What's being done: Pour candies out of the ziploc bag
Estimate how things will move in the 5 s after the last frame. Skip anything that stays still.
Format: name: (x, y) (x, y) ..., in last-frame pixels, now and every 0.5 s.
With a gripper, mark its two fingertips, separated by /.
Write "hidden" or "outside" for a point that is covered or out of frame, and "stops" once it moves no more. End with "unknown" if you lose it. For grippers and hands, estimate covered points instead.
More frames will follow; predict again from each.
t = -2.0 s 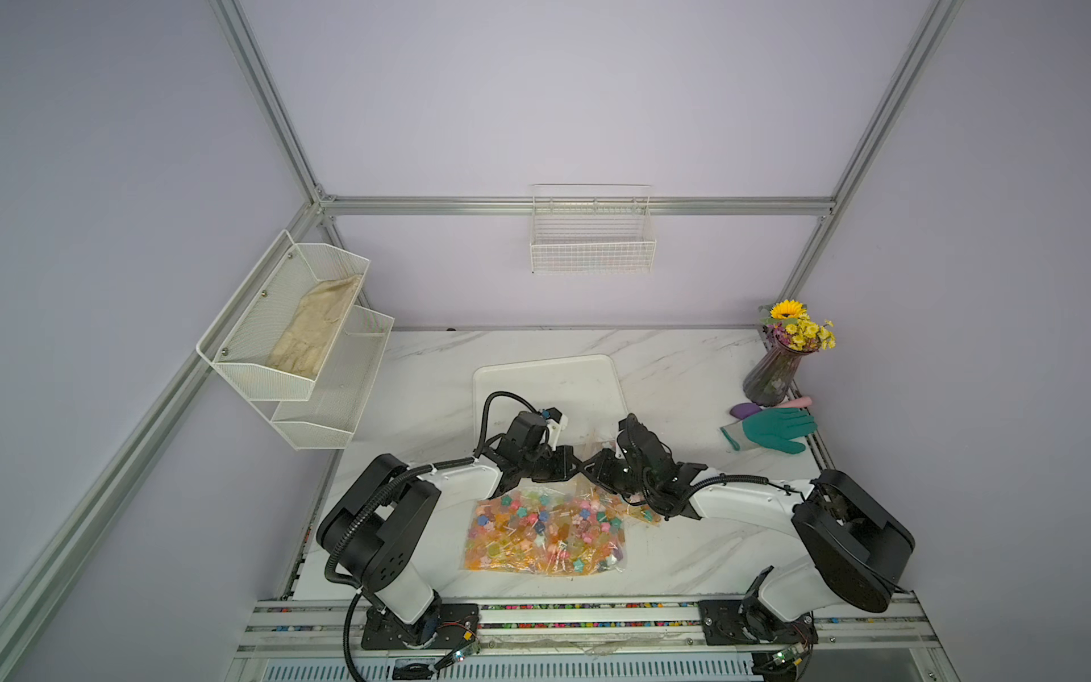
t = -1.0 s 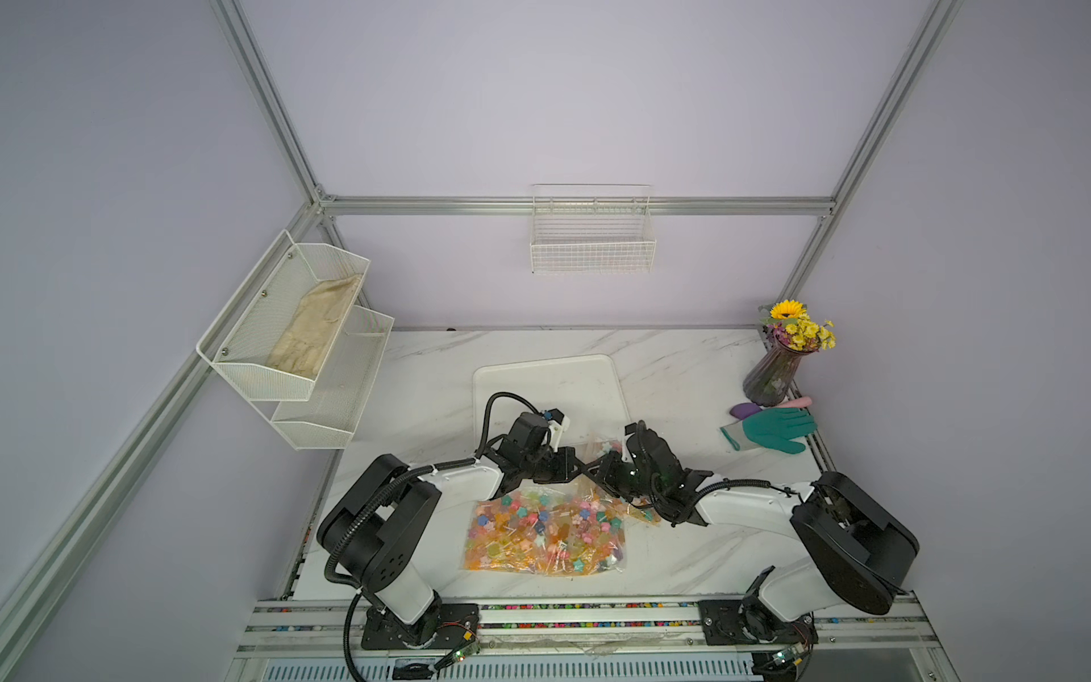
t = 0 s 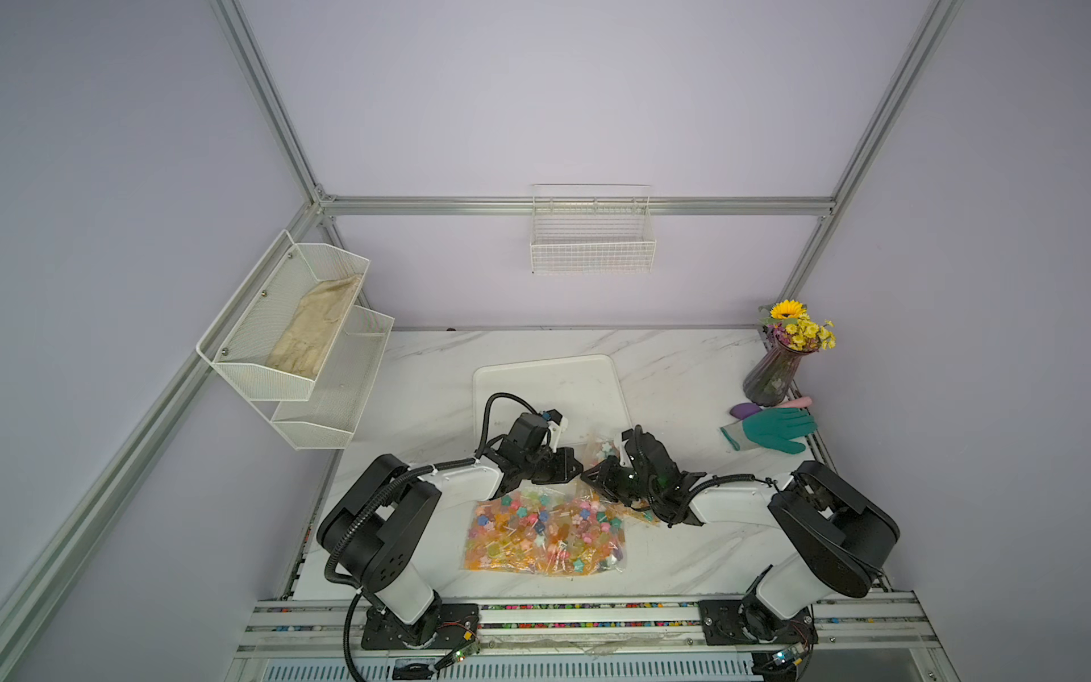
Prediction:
robot's left gripper: (583, 470)/(583, 470) (583, 470)/(584, 470) (583, 470)/(584, 470) (586, 470)/(586, 470) (587, 471)/(588, 471) (589, 468)/(590, 468) (588, 467)/(589, 467) (573, 462)/(582, 461) (538, 447)/(553, 442) stops
robot's right gripper: (581, 477)/(585, 481) (580, 478)/(584, 481) (582, 478)/(582, 478) (593, 476)/(593, 476) (604, 475)/(604, 475) (610, 470)/(610, 470) (601, 468)/(606, 470) (596, 461)/(605, 466) (581, 444)/(597, 452) (568, 467)/(585, 472) (569, 464)/(583, 468)

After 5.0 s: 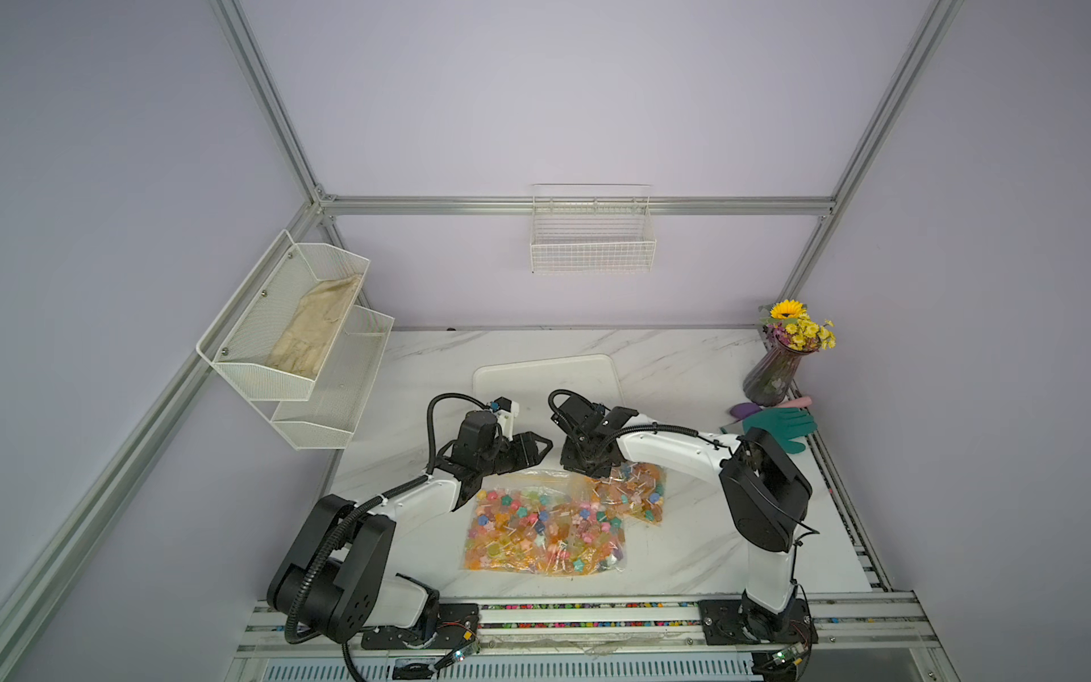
robot's left gripper: (538, 449)/(552, 445) (538, 449)/(552, 444) (547, 455)/(557, 451) (550, 459)/(561, 455) (550, 459)/(561, 455) (550, 459)/(561, 455) (556, 471)/(568, 467) (559, 478)/(571, 474) (566, 474)/(577, 470) (571, 474)/(577, 472) (577, 472)/(578, 471)

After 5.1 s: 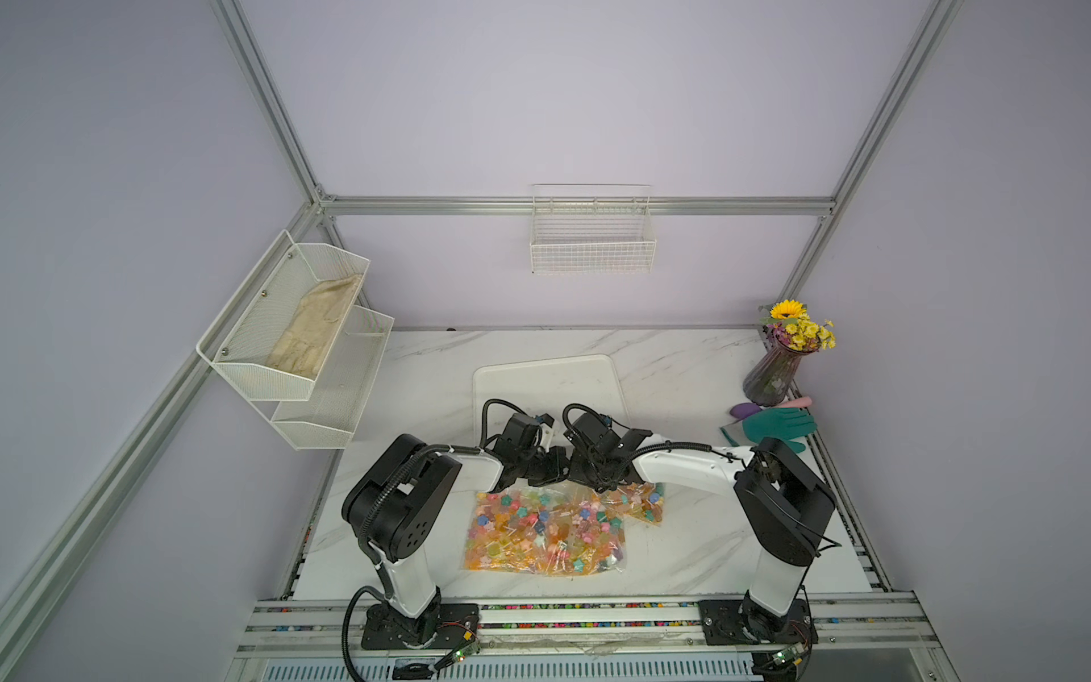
robot's left gripper: (577, 472)/(578, 471) (579, 471)/(580, 471) (575, 470)/(575, 470) (574, 468)/(575, 468) (574, 469)/(575, 469) (574, 469)/(575, 469) (574, 469)/(574, 469) (572, 469)/(572, 469) (569, 469)/(573, 468) (559, 453)/(580, 451) (583, 458)/(604, 457)
robot's right gripper: (580, 474)/(580, 474) (593, 473)/(593, 473) (614, 463)/(615, 463) (622, 462)/(622, 462) (593, 453)/(605, 457) (583, 452)/(599, 456) (597, 461)/(597, 461) (620, 448)/(620, 448) (619, 447)/(621, 448) (625, 415)/(649, 429) (658, 449)/(683, 471)

